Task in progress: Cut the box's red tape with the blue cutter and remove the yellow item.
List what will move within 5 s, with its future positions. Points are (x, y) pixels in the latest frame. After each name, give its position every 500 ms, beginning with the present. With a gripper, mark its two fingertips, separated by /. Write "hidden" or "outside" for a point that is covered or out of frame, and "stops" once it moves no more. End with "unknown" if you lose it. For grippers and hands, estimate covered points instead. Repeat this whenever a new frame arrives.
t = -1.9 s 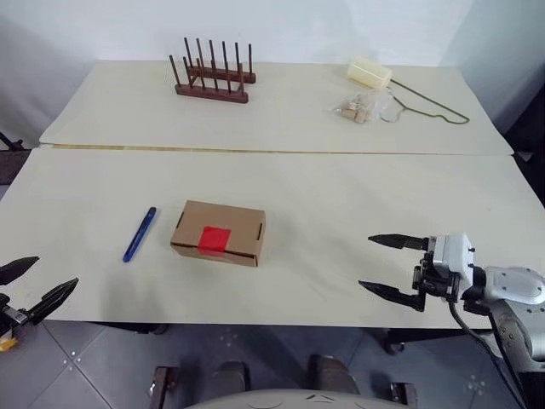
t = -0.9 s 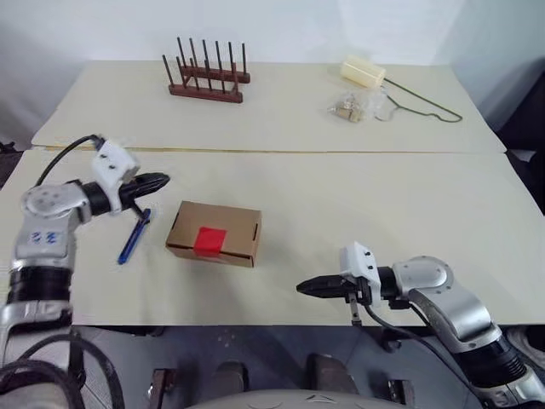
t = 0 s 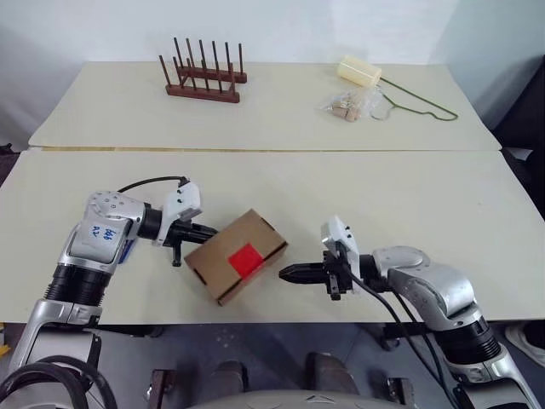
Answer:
cardboard box with red tape: (236, 256) (263, 256) (277, 248) (295, 228) (300, 222) (298, 221) (297, 221) (296, 221) (299, 222) (302, 223) (306, 223)
blue cutter: (133, 237) (129, 238) (138, 233) (138, 233) (135, 234) (133, 236) (131, 237) (130, 238) (156, 251) (195, 272) (234, 294)
left gripper: (221, 233)/(221, 236) (225, 254)/(225, 256) (252, 265)/(252, 267) (279, 253)/(279, 256) (255, 246)/(259, 255) (51, 273)/(90, 285) (43, 266)/(86, 274) (94, 249)/(132, 252) (134, 256)/(162, 260) (176, 273)/(190, 279) (217, 291)/(217, 297)
right gripper: (279, 273)/(279, 275) (297, 238)/(297, 240) (310, 241)/(310, 244) (330, 227)/(330, 229) (358, 214)/(358, 217) (333, 199)/(332, 237) (322, 193)/(319, 240) (317, 188)/(312, 237) (315, 203)/(312, 254) (312, 228)/(315, 283) (310, 254)/(318, 312)

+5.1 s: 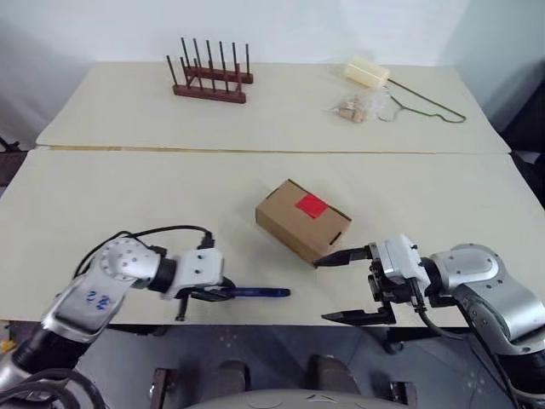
blue cutter: (251, 292) (278, 287) (277, 287) (277, 287) (277, 287) (277, 287) (278, 287) (278, 286) (278, 286) (278, 286) (282, 279)
left gripper: (235, 289)/(235, 296) (262, 284)/(261, 290) (261, 284)/(261, 291) (261, 284)/(261, 291) (261, 284)/(261, 291) (261, 284)/(261, 291) (262, 284)/(261, 290) (262, 284)/(261, 290) (262, 284)/(261, 290) (262, 284)/(261, 290) (264, 275)/(263, 283)
right gripper: (313, 263)/(321, 317) (309, 290)/(309, 294) (306, 294)/(306, 296) (298, 279)/(298, 282) (302, 284)/(303, 287) (299, 285)/(300, 288) (284, 290)/(284, 293) (285, 289)/(285, 292) (292, 283)/(293, 287) (290, 283)/(291, 287) (299, 278)/(298, 287)

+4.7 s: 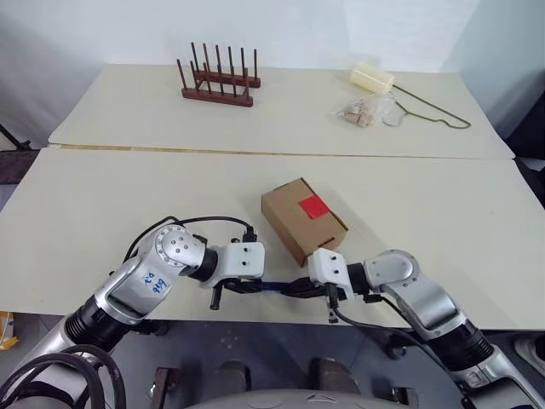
blue cutter: (278, 286) (284, 274) (290, 262) (298, 253) (300, 252) (301, 254) (303, 258) (345, 229) (383, 185) (351, 179) (347, 185)
left gripper: (262, 284)/(261, 290) (265, 270)/(265, 278) (268, 256)/(268, 266) (277, 247)/(277, 257) (282, 244)/(281, 255) (273, 236)/(275, 255) (256, 222)/(263, 256) (237, 202)/(244, 222) (266, 203)/(266, 206) (297, 198)/(297, 200) (299, 201)/(299, 203)
right gripper: (280, 289)/(280, 292) (311, 271)/(309, 284) (341, 254)/(338, 275) (326, 254)/(322, 268) (310, 254)/(310, 259) (312, 255)/(312, 258) (317, 258)/(317, 261) (364, 230)/(364, 233) (399, 187)/(399, 190) (358, 178)/(358, 182) (351, 185)/(351, 189)

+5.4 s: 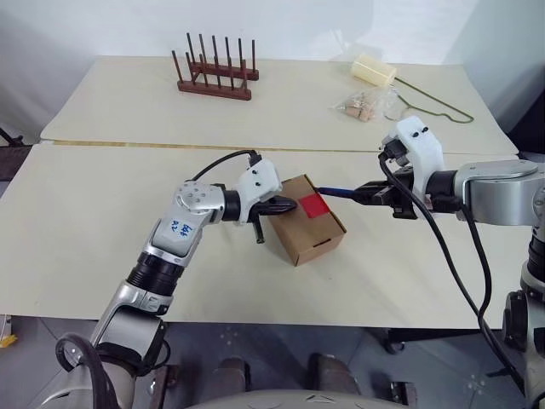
cardboard box with red tape: (303, 220) (303, 220) (302, 220) (297, 219) (297, 221) (297, 221) (298, 222) (301, 221) (298, 221) (298, 222) (288, 228)
blue cutter: (345, 193) (346, 199) (344, 202) (335, 201) (339, 209) (349, 222) (370, 215) (423, 187) (437, 202) stops
left gripper: (297, 204)/(297, 206) (296, 204)/(296, 207) (296, 204)/(296, 207) (295, 205)/(295, 207) (296, 205)/(296, 208) (295, 206)/(295, 208) (286, 205)/(286, 207) (247, 205)/(247, 207) (228, 230)/(228, 232) (243, 232)/(243, 235) (247, 238)/(247, 240)
right gripper: (350, 194)/(350, 198) (352, 202)/(352, 206) (351, 209)/(351, 212) (341, 209)/(341, 212) (348, 222)/(348, 225) (361, 235)/(361, 238) (384, 229)/(384, 232) (431, 202)/(429, 206) (432, 213)/(421, 219) (345, 224)/(343, 228) (324, 234)/(323, 237)

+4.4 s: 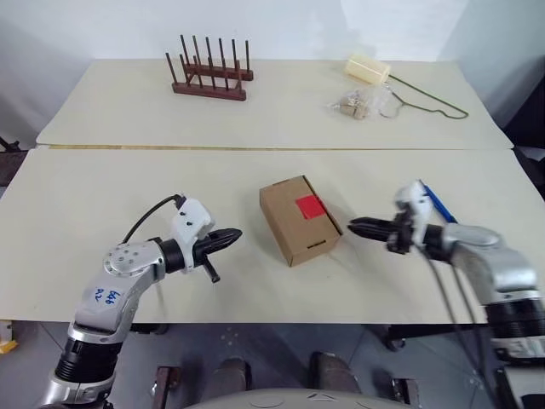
cardboard box with red tape: (300, 221) (290, 227) (280, 233) (278, 233) (278, 233) (279, 233) (282, 233) (287, 233) (287, 233) (285, 233) (281, 233)
blue cutter: (439, 204) (439, 205) (438, 205) (438, 205) (438, 205) (439, 206) (438, 206) (438, 205) (437, 206) (431, 206) (426, 204)
left gripper: (242, 231)/(242, 233) (247, 236)/(247, 239) (251, 242)/(251, 245) (262, 236)/(262, 239) (278, 228)/(278, 231) (278, 229)/(278, 232) (277, 229)/(277, 232) (276, 229)/(276, 232) (276, 229)/(276, 232) (273, 230)/(273, 233) (268, 231)/(268, 233)
right gripper: (349, 222)/(347, 227) (328, 232)/(327, 236) (307, 242)/(307, 245) (302, 239)/(302, 241) (300, 233)/(300, 236) (305, 233)/(305, 235) (324, 223)/(307, 234) (332, 216)/(321, 239) (322, 227)/(322, 230) (316, 229)/(316, 231) (295, 242)/(295, 245)

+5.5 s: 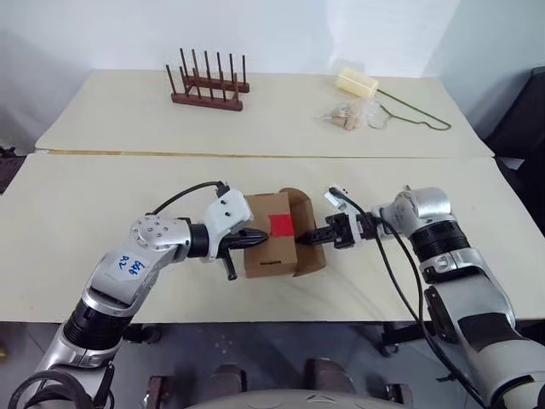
cardboard box with red tape: (283, 233) (336, 220) (394, 203) (394, 206) (394, 210) (397, 209) (402, 207) (400, 209) (387, 218) (386, 219) (377, 220)
blue cutter: (428, 211) (447, 212) (449, 212) (449, 212) (450, 211) (448, 209) (449, 210) hidden hidden hidden hidden
yellow pear-shaped item: hidden hidden hidden hidden (380, 214) (381, 214) (376, 212) (359, 216) (340, 228) (335, 229) (327, 229)
left gripper: (268, 235)/(268, 238) (308, 222)/(308, 224) (353, 217)/(353, 220) (348, 222)/(348, 225) (343, 227)/(343, 229) (399, 222)/(399, 224) (392, 216)/(392, 219) (353, 227)/(353, 229) (318, 235)/(318, 238) (259, 216)/(270, 229) (158, 235)/(179, 260)
right gripper: (295, 239)/(296, 242) (352, 225)/(353, 228) (412, 199)/(413, 202) (410, 201)/(411, 204) (409, 203)/(410, 205) (410, 201)/(410, 204) (416, 202)/(416, 204) (431, 202)/(432, 204) (421, 214)/(422, 216) (421, 200)/(422, 202) (407, 193)/(406, 225)

